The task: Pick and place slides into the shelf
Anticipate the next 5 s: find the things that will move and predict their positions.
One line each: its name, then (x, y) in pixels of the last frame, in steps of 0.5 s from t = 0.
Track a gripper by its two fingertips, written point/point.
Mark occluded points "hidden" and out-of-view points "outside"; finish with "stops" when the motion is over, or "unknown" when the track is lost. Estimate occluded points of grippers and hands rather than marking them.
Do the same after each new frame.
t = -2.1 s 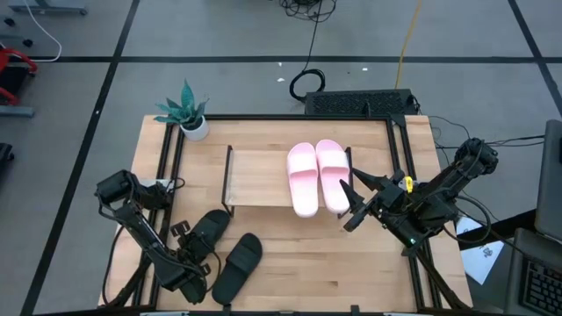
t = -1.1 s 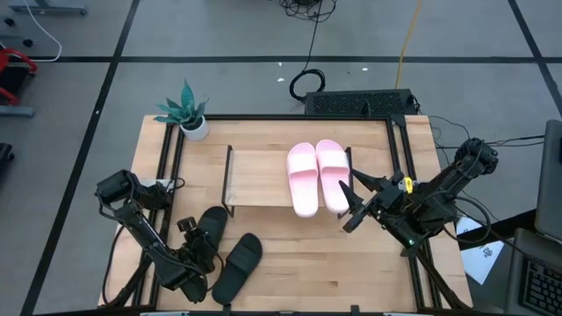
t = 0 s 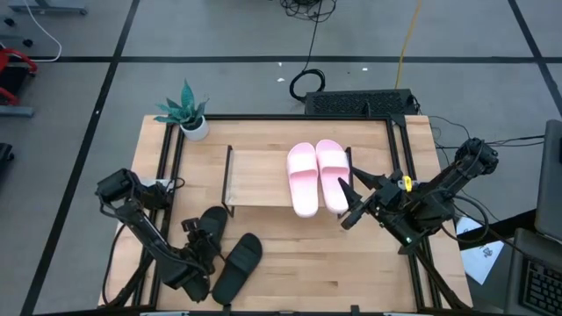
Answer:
black slide sandal: (205, 240) (207, 239) (201, 238) (200, 228) (223, 201) (247, 175) (250, 169) (248, 171) (244, 175) (244, 175) (242, 181)
robot's left gripper: (209, 233)/(211, 240) (210, 225)/(212, 232) (207, 222)/(208, 222) (191, 220)/(191, 220) (219, 200)/(219, 200) (249, 156)/(249, 156) (253, 151)/(253, 151) (250, 153)/(250, 153) (246, 158)/(246, 158) (245, 159)/(246, 161) (244, 162)/(244, 167)

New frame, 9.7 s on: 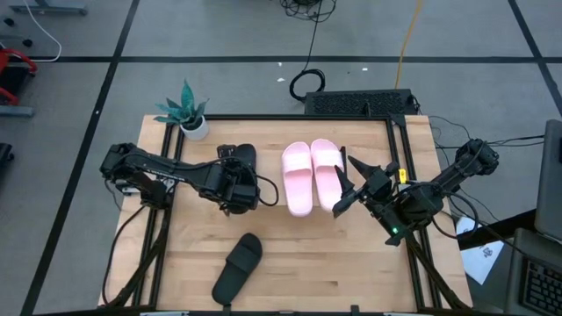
robot's left gripper: (239, 166)/(239, 167) (238, 164)/(239, 172) (239, 165)/(241, 175) (239, 164)/(241, 174) (238, 167)/(240, 177) (243, 165)/(245, 176) (263, 181)/(265, 192) (266, 183)/(269, 193) (259, 171)/(262, 181) (254, 174)/(258, 184) (244, 176)/(247, 186)

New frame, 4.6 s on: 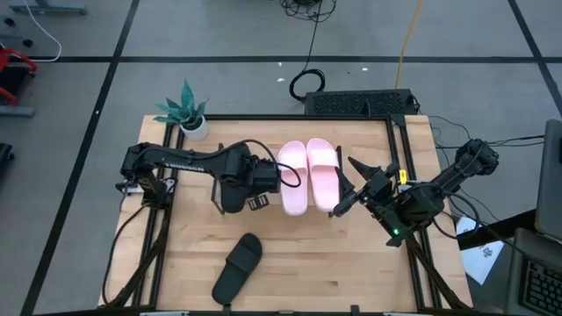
robot's left gripper: (255, 175)/(259, 185) (243, 176)/(246, 186) (249, 174)/(253, 184) (239, 202)/(240, 215) (225, 259)/(224, 272) (248, 269)/(253, 279) (234, 265)/(233, 276) (237, 258)/(236, 269) (237, 264)/(236, 276) (238, 261)/(237, 272) (241, 250)/(241, 260)
robot's right gripper: (336, 166)/(348, 158) (336, 166)/(348, 158) (336, 165)/(348, 157) (336, 165)/(348, 157) (337, 170)/(349, 161) (351, 180)/(361, 169) (361, 174)/(371, 162) stops

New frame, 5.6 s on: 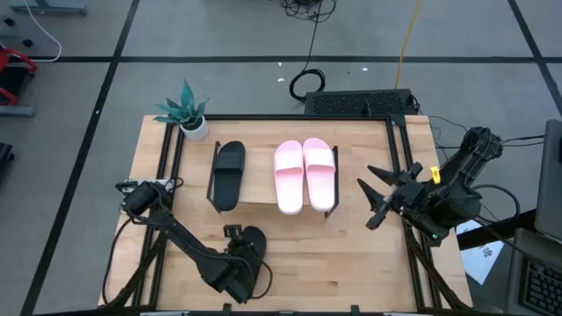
black slide sandal: (247, 262) (261, 212) (270, 182) (262, 180) (259, 177) (257, 175) (258, 175) (261, 176) stops
robot's left gripper: (249, 246)/(249, 246) (255, 191)/(255, 191) (263, 162)/(263, 162) (257, 161)/(257, 161) (253, 155)/(253, 155) (254, 154)/(254, 154) (255, 158)/(255, 158) (261, 157)/(261, 157) (260, 162)/(260, 162) stops
robot's right gripper: (358, 178)/(368, 166) (359, 167)/(369, 156) stops

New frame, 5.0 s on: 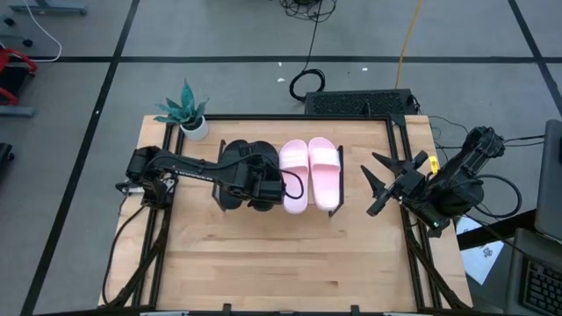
robot's left gripper: (260, 158)/(262, 166) (264, 157)/(267, 169) (264, 159)/(267, 172) (256, 160)/(262, 174) (232, 156)/(240, 169) (185, 143)/(185, 156) (171, 153)/(171, 165) (201, 187)/(197, 200) (201, 169)/(199, 182) (200, 167)/(197, 179) (219, 180)/(216, 191)
robot's right gripper: (362, 164)/(372, 153) (362, 164)/(372, 154) (362, 164)/(372, 154) (362, 164)/(372, 154) (369, 148)/(380, 138) (390, 127)/(399, 119) (390, 135)/(398, 127) (388, 147)/(393, 140) (398, 139)/(400, 130) (389, 159)/(390, 149) (386, 163)/(387, 154)

